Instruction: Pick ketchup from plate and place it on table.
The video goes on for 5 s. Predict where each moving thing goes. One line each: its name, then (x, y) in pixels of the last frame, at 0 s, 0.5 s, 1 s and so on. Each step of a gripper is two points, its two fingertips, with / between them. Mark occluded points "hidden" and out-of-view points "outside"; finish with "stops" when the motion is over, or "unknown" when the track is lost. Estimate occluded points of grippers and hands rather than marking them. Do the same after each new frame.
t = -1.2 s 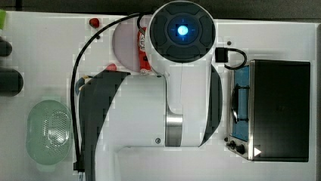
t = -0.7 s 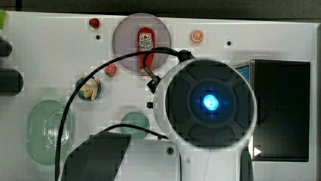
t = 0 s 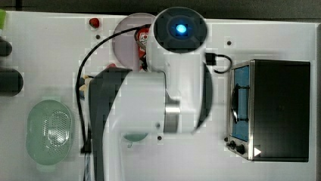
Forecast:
red ketchup bottle: (146, 50) hidden hidden hidden hidden hidden hidden (147, 51) hidden hidden (193, 63)
gripper: (175, 89)/(151, 70) (164, 80)/(140, 70) (165, 63)/(141, 58) (163, 62)/(142, 59) (159, 58)/(139, 56) (156, 53)/(138, 51) (154, 50)/(140, 49) (157, 54)/(142, 52) (163, 41)/(144, 35) (194, 53)/(173, 44) (193, 89)/(176, 80)

